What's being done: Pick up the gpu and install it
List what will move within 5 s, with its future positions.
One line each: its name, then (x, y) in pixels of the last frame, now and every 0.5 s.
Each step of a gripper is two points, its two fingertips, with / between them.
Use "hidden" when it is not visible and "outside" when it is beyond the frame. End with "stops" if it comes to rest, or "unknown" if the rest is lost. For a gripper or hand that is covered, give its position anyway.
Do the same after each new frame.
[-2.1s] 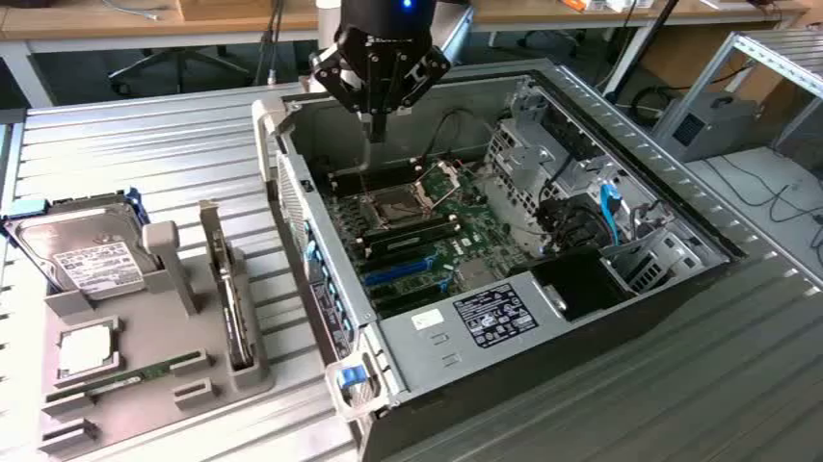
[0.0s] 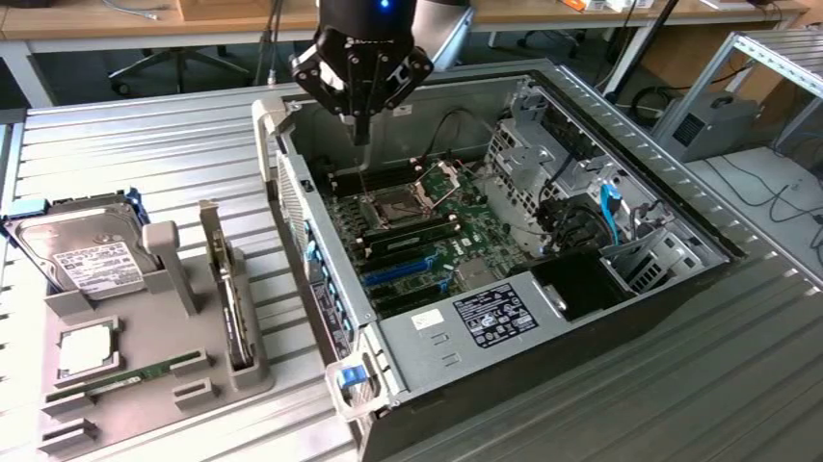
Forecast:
black two-finger gripper: (356, 144)/(365, 144) (340, 147)/(349, 147) (321, 150)/(330, 150) (299, 154)/(309, 153) (284, 157)/(294, 156) (271, 160)/(282, 158) (258, 162)/(269, 161) (243, 165)/(254, 163) (228, 167)/(238, 166) (215, 170)/(225, 168) (208, 170)/(220, 169)

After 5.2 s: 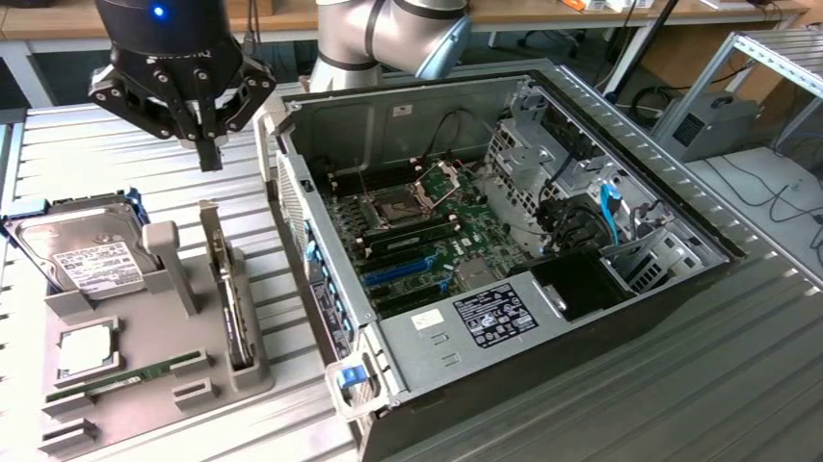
black two-finger gripper: (206, 171)/(217, 169) (206, 171)/(217, 169) (206, 175)/(217, 174) (206, 181)/(217, 180) (206, 187)/(217, 186) (205, 196)/(217, 194) (203, 205)/(216, 204) (202, 212)/(215, 211) (200, 219)/(213, 218) (199, 225)/(212, 222) (196, 226)/(209, 223)

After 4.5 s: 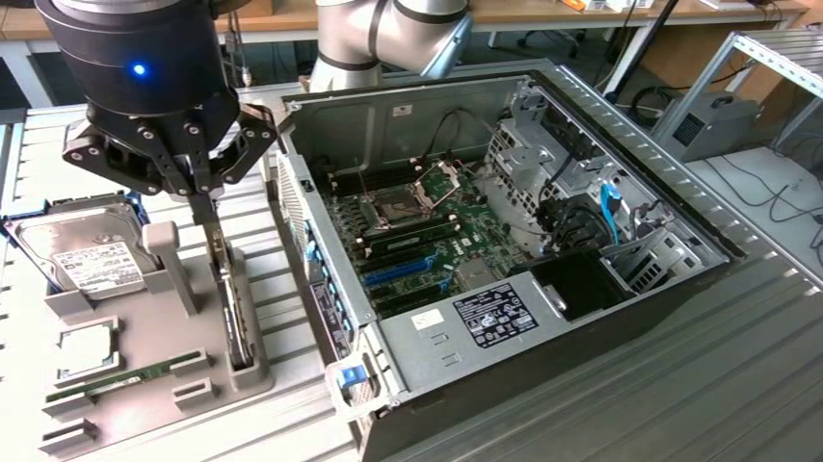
black two-finger gripper: (199, 225)/(212, 222) (196, 226)/(209, 223) (194, 226)/(207, 223) (194, 226)/(207, 223) (192, 226)/(210, 223) (182, 227)/(220, 221) (177, 230)/(227, 222) (179, 236)/(228, 227) (180, 241)/(229, 232) (184, 248)/(232, 239) (188, 259)/(235, 249)

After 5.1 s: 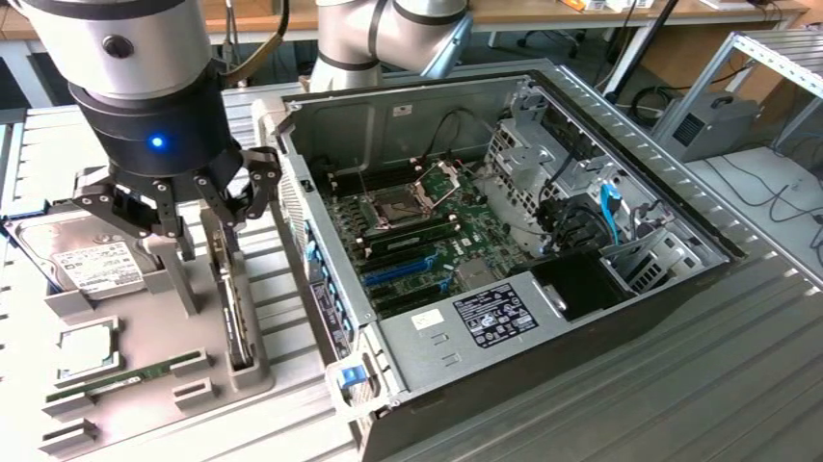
black two-finger gripper: (189, 261)/(235, 252) (191, 265)/(236, 256) (193, 270)/(237, 261) (195, 276)/(238, 267) (197, 281)/(239, 272) (199, 285)/(241, 276) (201, 289)/(243, 280) (204, 295)/(244, 286) (206, 301)/(246, 292) (208, 306)/(247, 297) (210, 312)/(248, 303)

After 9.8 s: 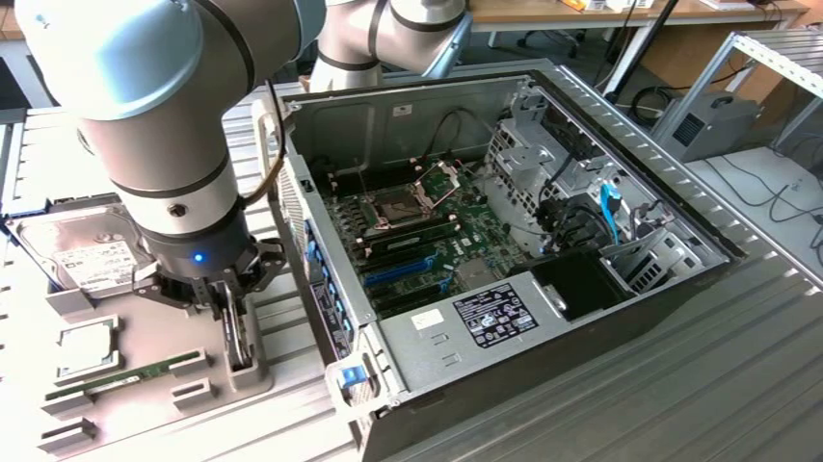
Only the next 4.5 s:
graphics card with metal bracket: (229, 300) (230, 300) (230, 298) (228, 295) (227, 291) (226, 288) (223, 282) (220, 274) (217, 266) (213, 258)
black two-finger gripper: (219, 320)/(242, 314) (219, 320)/(242, 314) (220, 319)/(243, 314) (218, 314)/(241, 309) (216, 310)/(240, 304) (214, 306)/(238, 300) (212, 300)/(237, 294) (209, 292)/(235, 286) (205, 284)/(232, 278) (202, 277)/(230, 271)

